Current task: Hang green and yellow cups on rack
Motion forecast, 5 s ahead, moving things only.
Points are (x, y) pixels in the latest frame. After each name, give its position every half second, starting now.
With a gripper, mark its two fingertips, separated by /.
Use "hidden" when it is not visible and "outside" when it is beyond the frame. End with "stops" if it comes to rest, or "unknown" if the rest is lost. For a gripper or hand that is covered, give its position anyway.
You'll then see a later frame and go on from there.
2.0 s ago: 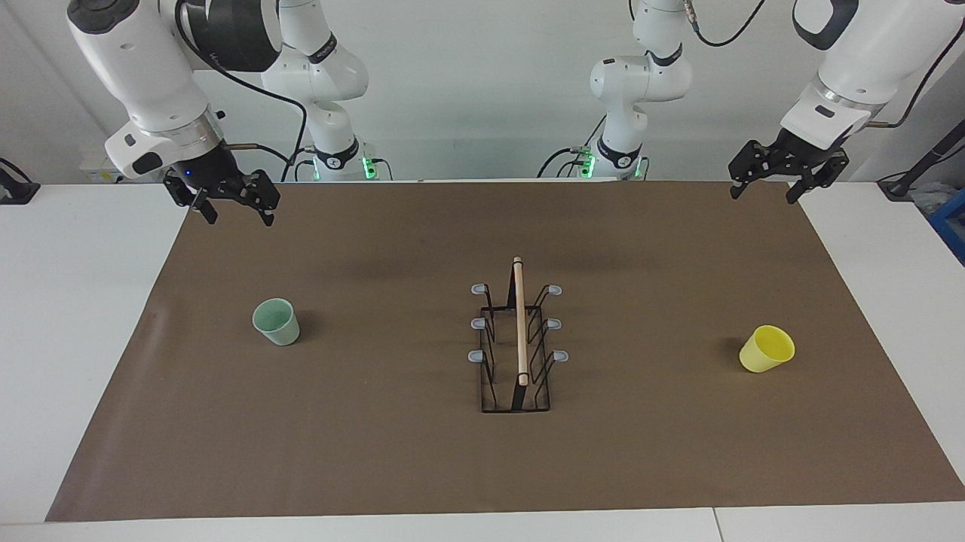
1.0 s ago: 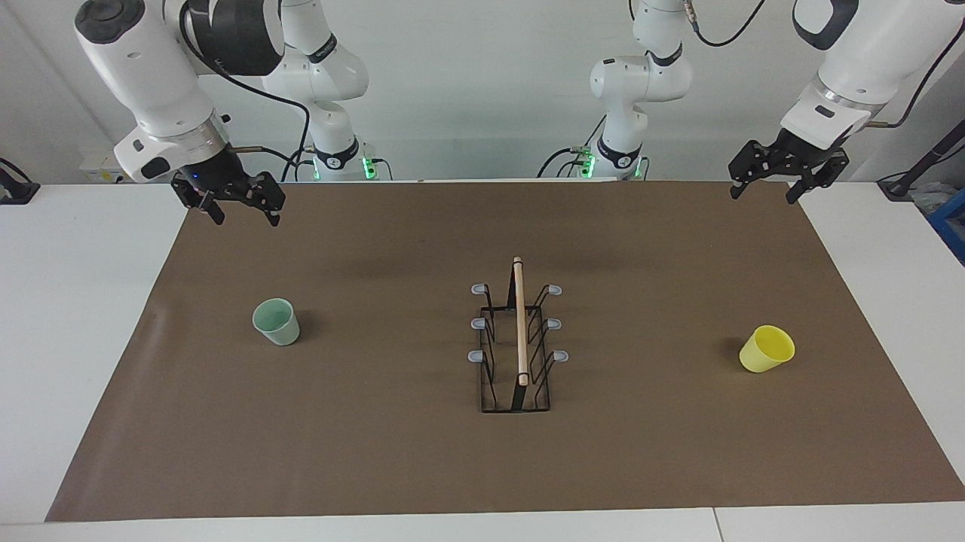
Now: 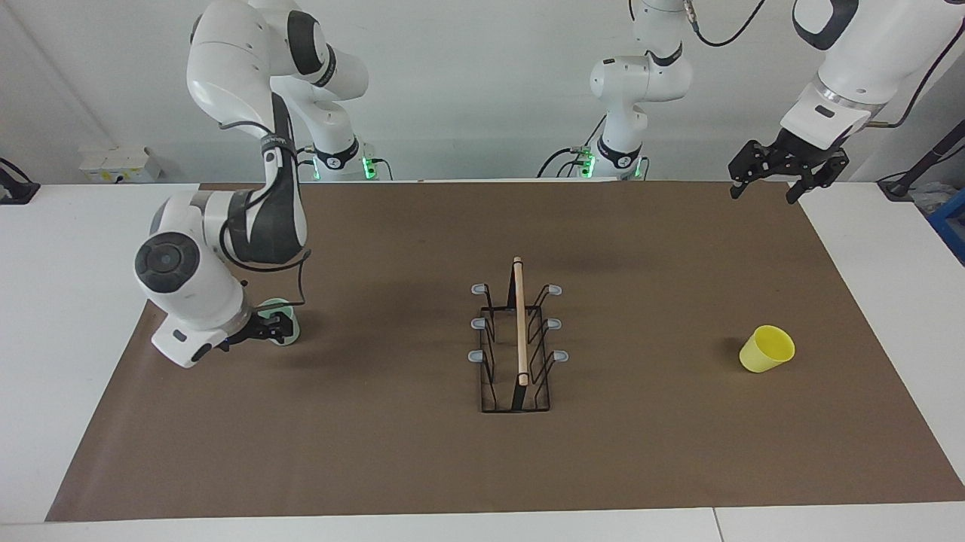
green cup: (276, 322) (276, 322) (276, 322) (274, 322) (274, 321) (273, 320) (271, 316) (291, 298) (282, 274) (300, 267) (312, 255)
robot's right gripper: (252, 365)/(300, 350) (275, 365)/(308, 335) (275, 349)/(297, 313) (276, 351)/(292, 314) (275, 346)/(287, 310) (267, 344)/(277, 308) (265, 339)/(273, 312) (287, 322)/(300, 296) (282, 298)/(305, 272) (292, 281)/(320, 254) (309, 280)/(337, 249)

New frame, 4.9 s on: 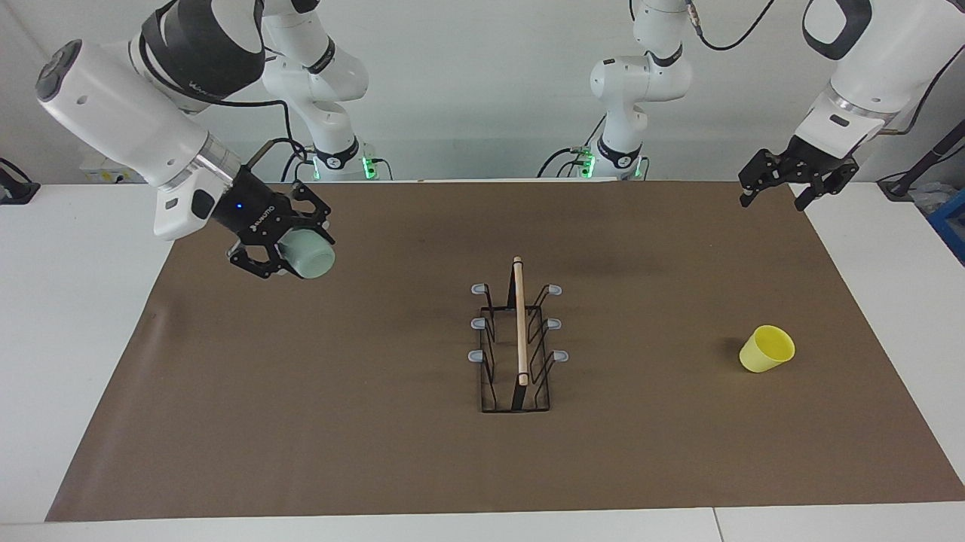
green cup: (306, 253) (337, 261) (367, 253) (389, 253) (458, 260) (467, 265) (480, 264) (481, 267) (483, 273) (487, 275) (487, 280)
robot's left gripper: (748, 203)/(799, 206) (765, 241)/(812, 242) (803, 276)/(845, 270) (787, 279)/(825, 270) (796, 297)/(820, 278) (829, 343)/(823, 310) (842, 369)/(820, 331) (828, 386)/(798, 347) (799, 378)/(768, 342) (784, 361)/(754, 327) (766, 370)/(735, 337)
robot's right gripper: (304, 275)/(332, 245) (339, 288)/(364, 254) (372, 280)/(394, 247) (437, 275)/(459, 245) (467, 283)/(489, 256) (473, 288)/(494, 262) (483, 289)/(503, 264) (484, 290)/(504, 265) (484, 296)/(506, 271) (484, 298)/(505, 274) (489, 306)/(509, 284)

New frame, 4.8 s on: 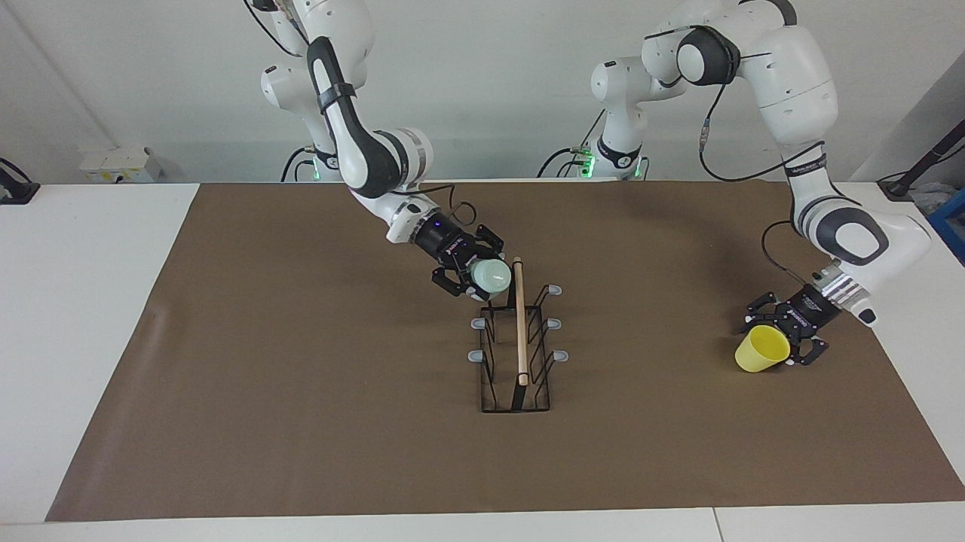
green cup: (488, 275) (485, 285) (481, 294) (478, 303) stops
yellow cup: (761, 349) (766, 345) (770, 340) (773, 335) (750, 320) (705, 298) (662, 279) (628, 273) (603, 275) (592, 278) (582, 280)
robot's left gripper: (776, 366)/(745, 333) (761, 373)/(728, 341) (760, 370)/(736, 348) (783, 367)/(758, 344) (772, 352)/(751, 328) (717, 335)/(712, 313) (665, 310)/(676, 291) (630, 300)/(652, 283) (613, 302)/(633, 285) (597, 299)/(616, 285) (595, 296)/(612, 283)
robot's right gripper: (490, 297)/(511, 274) (487, 313)/(508, 290) (475, 311)/(505, 281) (426, 295)/(463, 272) (352, 321)/(391, 299) (311, 331)/(346, 300) (300, 332)/(336, 298) (269, 322)/(314, 295) (231, 279)/(286, 262) (219, 225)/(277, 219) (214, 214)/(272, 213)

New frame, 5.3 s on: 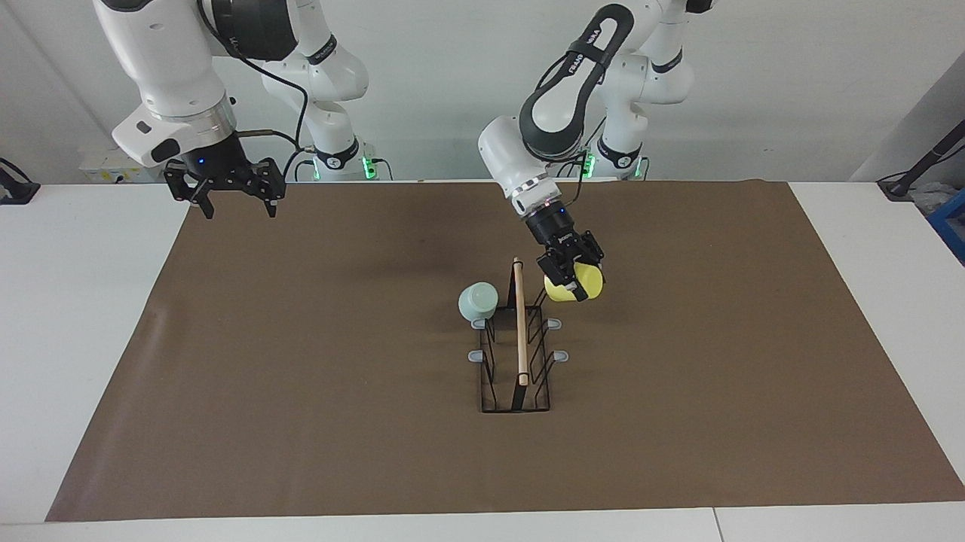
yellow cup: (574, 283) (563, 286) (549, 300) stops
robot's left gripper: (587, 300)/(603, 287) (572, 304)/(589, 292) (562, 300)/(589, 280) (584, 305)/(620, 280) (619, 315)/(662, 294) (652, 311)/(700, 297) (689, 287)/(739, 282) (714, 230)/(766, 233) (724, 188)/(777, 194) (709, 182)/(762, 190) (715, 187)/(769, 190)
robot's right gripper: (212, 214)/(270, 213) (192, 207)/(249, 208) (198, 205)/(254, 207) (198, 205)/(254, 207) (198, 205)/(254, 207) (198, 205)/(254, 207) (197, 205)/(254, 207) (208, 206)/(261, 207) stops

